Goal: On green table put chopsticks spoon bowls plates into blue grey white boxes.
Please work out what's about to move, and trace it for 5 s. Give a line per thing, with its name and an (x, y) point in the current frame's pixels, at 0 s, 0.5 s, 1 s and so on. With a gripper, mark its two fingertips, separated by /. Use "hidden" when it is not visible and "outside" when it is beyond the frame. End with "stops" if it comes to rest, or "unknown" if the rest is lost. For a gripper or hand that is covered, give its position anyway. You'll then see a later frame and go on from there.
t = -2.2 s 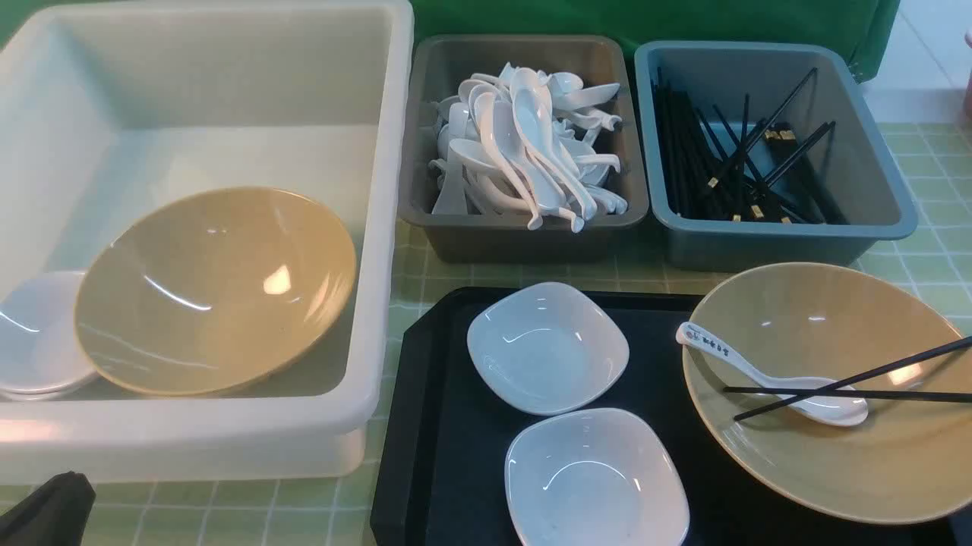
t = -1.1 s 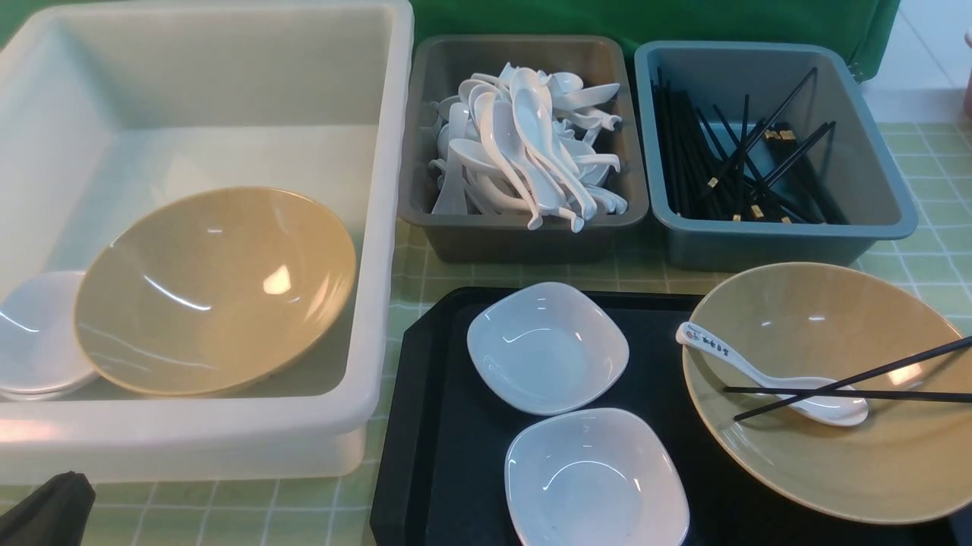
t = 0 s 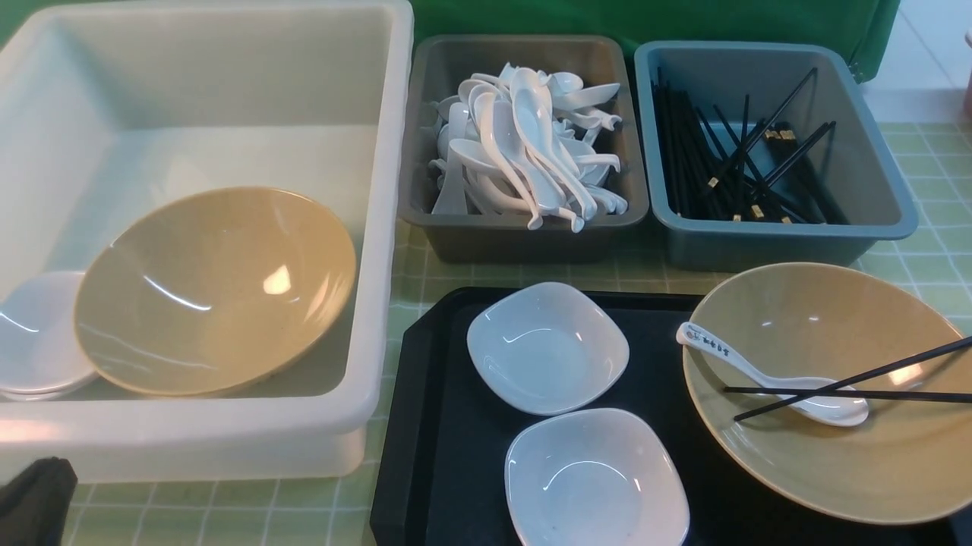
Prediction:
black chopstick: (855, 394) (855, 394) (855, 394) (855, 394) (855, 394) (855, 394) (855, 394) (856, 395) (856, 396) (858, 396) (856, 369)
black chopstick: (858, 378) (858, 378) (858, 378) (858, 378) (858, 378) (858, 378) (858, 378) (860, 368) (863, 357) (864, 352) (859, 345)
white soup spoon: (782, 384) (782, 384) (782, 384) (782, 384) (782, 384) (782, 384) (782, 384) (782, 383) (781, 381) (781, 381) (797, 371)
robot's left gripper: (77, 466)/(77, 466) (35, 403)/(35, 403) outside outside (22, 224)/(22, 224) (249, 276)/(249, 276) (408, 347)/(408, 347) (414, 339)/(414, 339) (417, 338)/(417, 338) (418, 344)/(418, 344) (419, 349)/(419, 349)
robot's right gripper: outside outside outside outside outside (909, 347)/(932, 324) (889, 419)/(890, 363) (871, 413)/(867, 360) (844, 390)/(840, 342) (859, 398)/(840, 320) (878, 372)/(869, 332)

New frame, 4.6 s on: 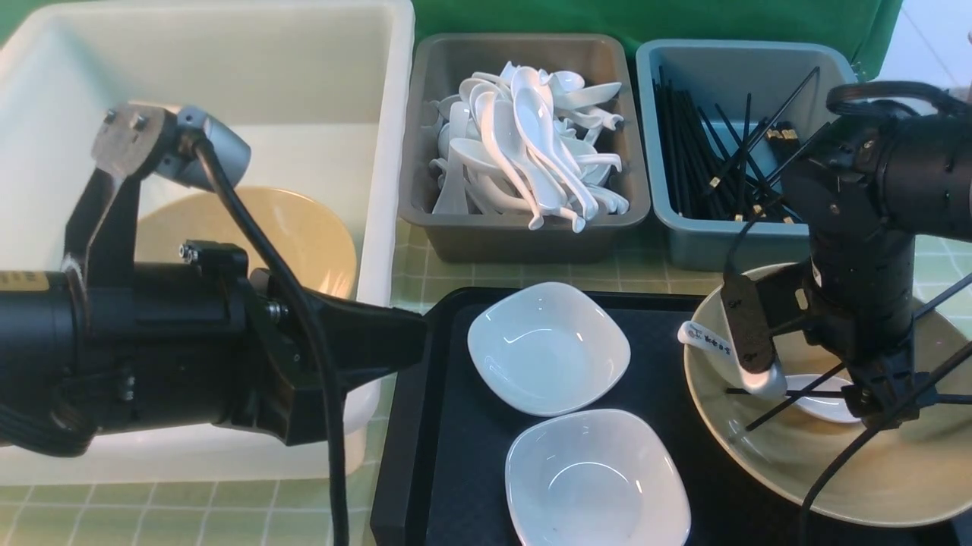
black chopstick: (858, 396) (855, 363) (849, 331) (822, 238) (767, 131) (733, 139) (728, 160) stops
black chopstick: (864, 352) (858, 343) (849, 330) (817, 239) (760, 130) (729, 142) (723, 166) stops
white soup spoon: (781, 381) (802, 368) (815, 365) (816, 372) (816, 372) (816, 372) (816, 372) (816, 372) (812, 373) (800, 270) (730, 170)
robot's left gripper: (418, 344)/(418, 344) (419, 349)/(419, 349) (423, 346)/(423, 346) (441, 302)/(441, 302) (610, 264)/(610, 264) (618, 274)/(618, 275) (581, 263)/(581, 263) (436, 393)/(436, 394) (367, 393)/(368, 394) (370, 376)/(371, 376) (358, 214)/(358, 214)
robot's right gripper: (864, 408)/(843, 332) (879, 360)/(872, 333) (863, 332)/(862, 326) (806, 244)/(810, 241) (778, 45)/(781, 47) (755, 115)/(764, 122) (804, 20)/(844, 40) (772, 296)/(824, 271) (759, 318)/(803, 301) (780, 286)/(792, 281) outside

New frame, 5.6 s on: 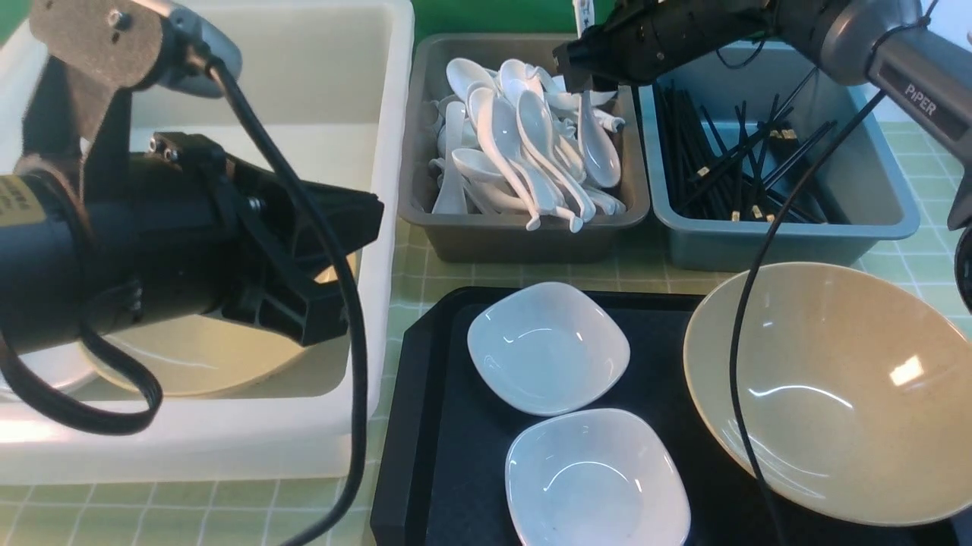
white soup spoon: (594, 106) (596, 133) (597, 143) (597, 143) (597, 143) hidden hidden (597, 143) hidden hidden hidden
large tan bowl: (843, 393) (843, 393) (843, 393) (843, 393) (843, 393) (846, 413) (801, 303) (508, 146) (217, 159) (175, 224) (188, 251)
robot's left gripper: (379, 215)/(379, 215) (387, 254)/(387, 255) (421, 342)/(421, 342) (562, 326)/(569, 330) (687, 330)/(739, 349) (731, 367)/(744, 372) (707, 289)/(709, 290) (420, 4)/(423, 4) (36, 183)/(38, 182) (98, 252)/(100, 251) (90, 269)/(92, 268)
robot's right gripper: (586, 59)/(603, 58) outside outside (865, 327)/(919, 294) outside outside (943, 371)/outside (742, 190)/(745, 182) (352, 251)/(354, 246) (336, 303)/(339, 297) (338, 307)/(343, 299)

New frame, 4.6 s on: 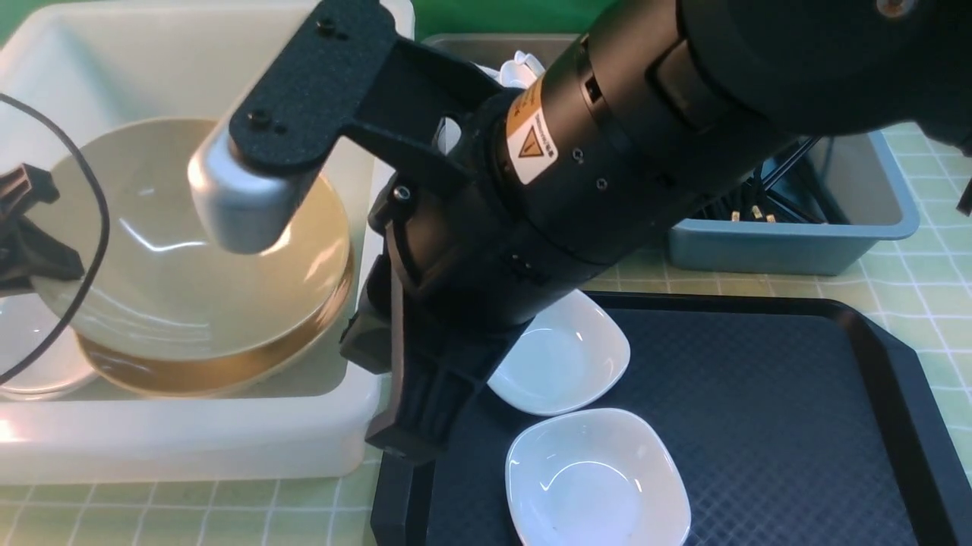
large tan bowl: (190, 238) (187, 256) (195, 278) (204, 282) stops
small white dish: (597, 487) (597, 487) (597, 487) (597, 487) (597, 487) (597, 487) (597, 487) (622, 469) (414, 252) (222, 232) (56, 300)
robot's left gripper: (94, 260)/(96, 259) (94, 270)/(96, 269) (78, 300)/(109, 282) (27, 272)/(117, 245) (324, 283)/(391, 299) (518, 462)/(580, 472) (511, 467)/(569, 471) (565, 457)/(567, 457) (418, 221)/(420, 221) outside outside
robot's right gripper: (337, 305)/(341, 299) (339, 309)/(344, 301) (345, 316)/(350, 307) (430, 250)/(436, 240) (742, 304)/(749, 291) (768, 336)/(778, 322) (755, 309)/(768, 295) (755, 311)/(768, 293) (576, 259)/(587, 233) (228, 255)/(245, 229) (207, 270)/(225, 244)

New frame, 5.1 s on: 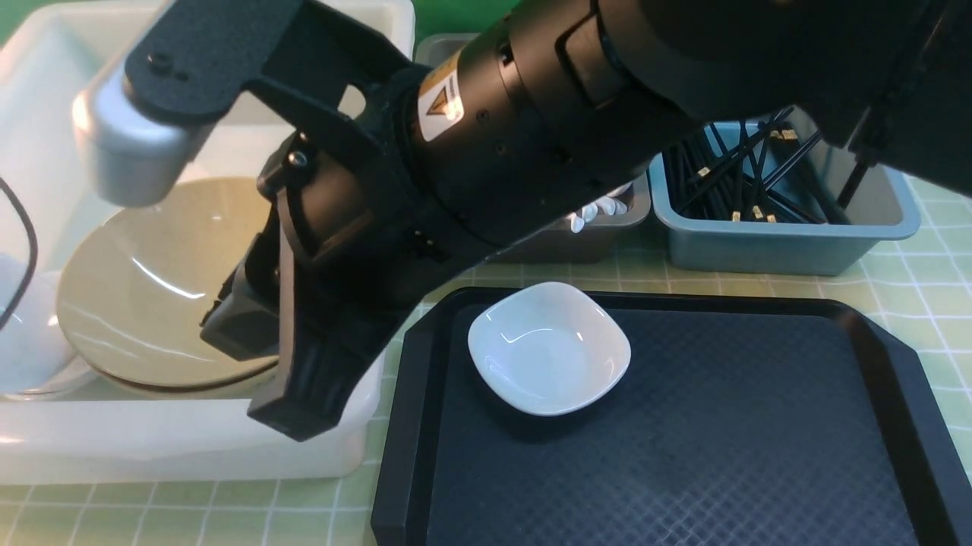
small white dish: (548, 347) (548, 347) (548, 347) (548, 347) (548, 347) (548, 347) (560, 354) (579, 365) (641, 439) (656, 454) (661, 455)
robot's left gripper: outside outside outside (49, 217)/(137, 198) (410, 310)/(458, 341) (435, 349)/(469, 378) (435, 356)/(467, 383) (434, 366)/(466, 391) (435, 362)/(467, 386) (433, 334)/(467, 358) (481, 324)/(539, 355)
robot's right gripper: (209, 277)/(228, 251) (216, 292)/(235, 264) (237, 272)/(257, 242) (609, 157)/(630, 138) (635, 315)/(673, 316) (645, 329)/(683, 341) (613, 334)/(648, 347) (650, 325)/(655, 327) (731, 415)/(737, 416) (720, 411)/(767, 416) (778, 442)/(831, 412)

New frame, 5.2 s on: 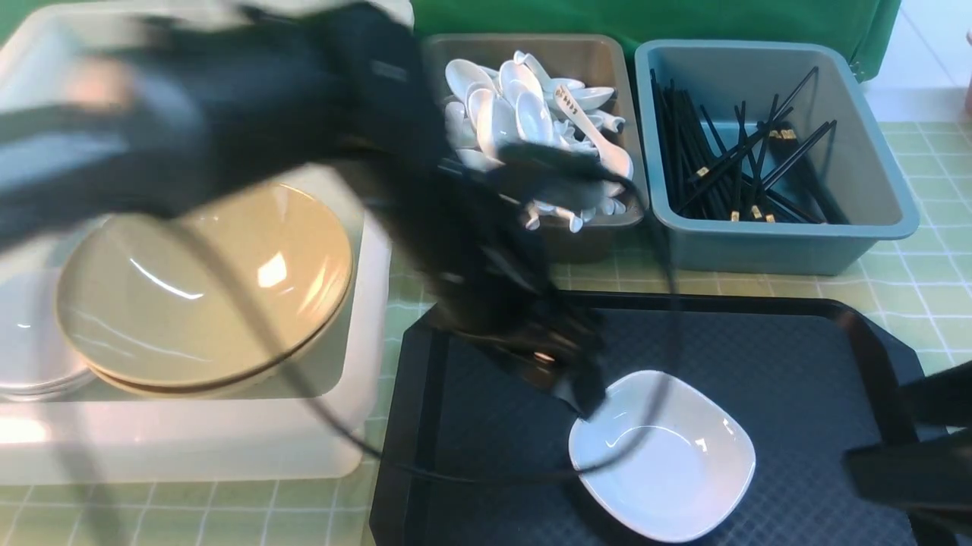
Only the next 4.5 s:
small white dish: (662, 455) (662, 455) (673, 400) (292, 245) (55, 179) (35, 248) (18, 310) (21, 322) stops
robot's left gripper: (530, 363)/(588, 406) (605, 408)/(647, 448) (641, 377)/(643, 378) (275, 109)/(277, 109) outside outside outside outside (173, 176)/(244, 175) (196, 248)/(197, 248)
robot's right gripper: (842, 430)/(900, 384) (880, 450)/(936, 381) (864, 458)/(913, 379) (625, 306)/(635, 270) (261, 345)/(263, 340) (258, 357)/(260, 352) (253, 361)/(256, 354) (259, 387)/(262, 379) (526, 183)/(532, 178) (834, 204)/(845, 199)

